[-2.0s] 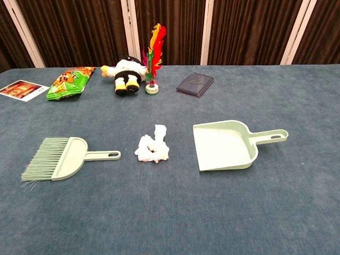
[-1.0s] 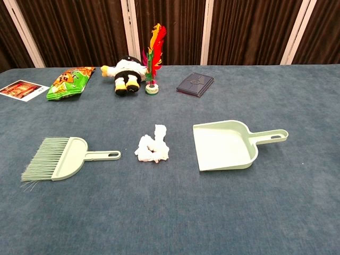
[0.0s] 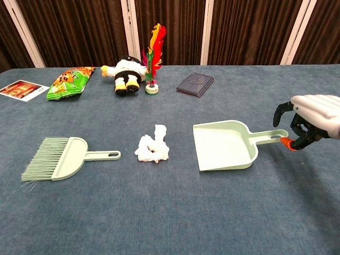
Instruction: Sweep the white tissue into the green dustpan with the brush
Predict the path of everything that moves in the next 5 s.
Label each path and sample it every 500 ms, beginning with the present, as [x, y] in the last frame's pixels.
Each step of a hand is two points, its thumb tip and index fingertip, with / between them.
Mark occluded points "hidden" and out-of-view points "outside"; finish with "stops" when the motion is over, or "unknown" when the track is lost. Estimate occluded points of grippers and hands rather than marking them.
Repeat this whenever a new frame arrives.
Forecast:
green hand brush: [65, 158] [65, 158] [65, 158] [65, 158] [65, 158] [65, 158] [65, 158] [65, 158] [67, 160] [90, 149] [125, 138]
left robot hand: outside outside outside outside [0, 104]/[5, 85] [57, 140]/[61, 125] [85, 152]/[89, 140] [94, 159]/[98, 149] [100, 161]/[101, 151] [120, 143]/[119, 131] [152, 128]/[149, 116]
right robot hand: [281, 139]/[275, 126] [275, 140]/[269, 128] [269, 146]/[267, 135] [276, 136]/[271, 125] [279, 138]/[275, 126] [278, 142]/[274, 131] [279, 142]/[274, 131] [281, 142]/[277, 131] [280, 145]/[275, 133] [274, 142]/[270, 130] [270, 137]/[266, 126]

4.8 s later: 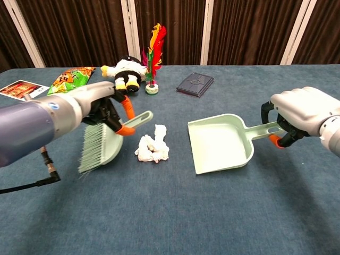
green hand brush: [107, 141] [151, 133] [193, 117] [210, 95] [188, 96] [181, 111] [210, 112] [231, 101] [221, 79] [168, 64] [98, 61]
green dustpan: [225, 142] [227, 144] [230, 144] [230, 146] [228, 147] [227, 147] [228, 149] [229, 153] [229, 155] stops
crumpled white tissue: [159, 145] [167, 145] [196, 140] [214, 136] [213, 135] [212, 136] [223, 139] [231, 142] [229, 146] stops
crumpled white tissue: [145, 149] [157, 148] [181, 141] [193, 139] [188, 144] [187, 146] [207, 145] [217, 148] [215, 153] stops
left robot hand: [134, 131]/[132, 119] [178, 122]/[175, 110] [217, 102]/[212, 90] [228, 77]/[221, 65] [202, 78]/[195, 66] [197, 95]/[193, 83] [229, 96]/[223, 83] [247, 82]/[238, 69] [233, 56]/[224, 42] [177, 44]/[172, 30] [103, 50]/[104, 36]
right robot hand: [269, 137]/[265, 125] [271, 138]/[267, 127] [275, 137]/[269, 126] [275, 138]/[270, 127] [272, 141]/[267, 130] [271, 142]/[266, 130] [272, 143]/[267, 132] [274, 147]/[268, 135] [273, 148]/[267, 136] [280, 142]/[265, 118] [289, 135]/[262, 95]

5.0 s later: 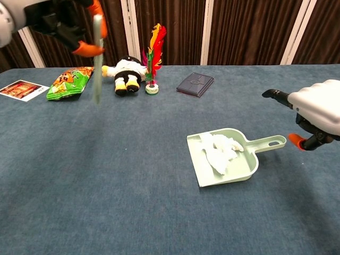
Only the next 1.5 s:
green hand brush: [98, 61] [84, 111] [102, 136] [108, 140]
left robot hand: [103, 50]/[104, 36] [68, 115]/[94, 66] [64, 96]/[84, 32] outside
right robot hand: [289, 135]/[262, 95] [282, 135]/[254, 92] [292, 129]/[264, 86] outside

